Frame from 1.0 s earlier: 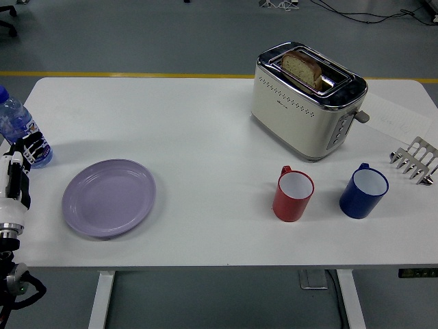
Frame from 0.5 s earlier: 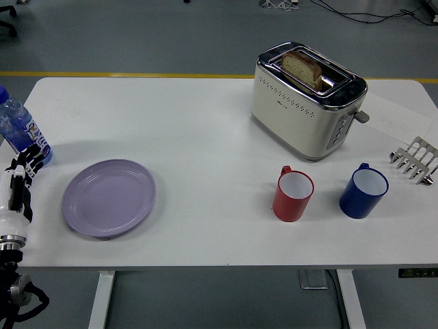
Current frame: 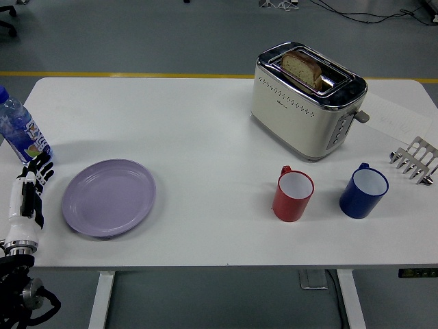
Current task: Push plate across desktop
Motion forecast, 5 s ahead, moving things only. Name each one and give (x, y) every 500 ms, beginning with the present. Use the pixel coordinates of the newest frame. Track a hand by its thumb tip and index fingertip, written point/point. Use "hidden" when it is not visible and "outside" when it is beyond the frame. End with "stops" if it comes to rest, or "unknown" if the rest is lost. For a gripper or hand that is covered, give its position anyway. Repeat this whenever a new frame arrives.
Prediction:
purple plate: (109, 198) (109, 198) (115, 197) (129, 193) (144, 192) (158, 191) (172, 193) (194, 200) (211, 206) (216, 208) (216, 208)
black and white robot hand: (33, 162)/(45, 153) (47, 161)/(59, 152) (62, 161)/(74, 152) (77, 158)/(89, 149) (93, 157)/(105, 149) (109, 157)/(122, 149) (125, 158)/(138, 150) (150, 163)/(164, 156) (167, 163)/(182, 157) (148, 149)/(163, 142) (80, 128)/(97, 120)

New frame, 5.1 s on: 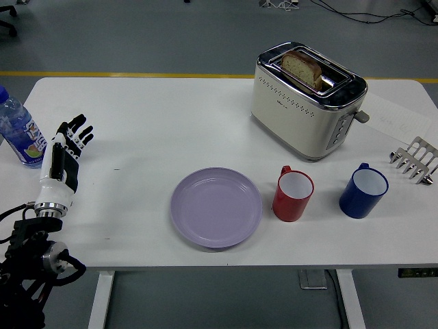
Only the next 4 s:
black and white robot hand: (64, 124)/(82, 116) (6, 134)/(26, 126) (4, 141)/(21, 132) (11, 148)/(28, 138) (15, 154)/(31, 144) (17, 161)/(39, 151) (20, 162)/(45, 151) (20, 161)/(45, 150) (16, 162)/(41, 151)

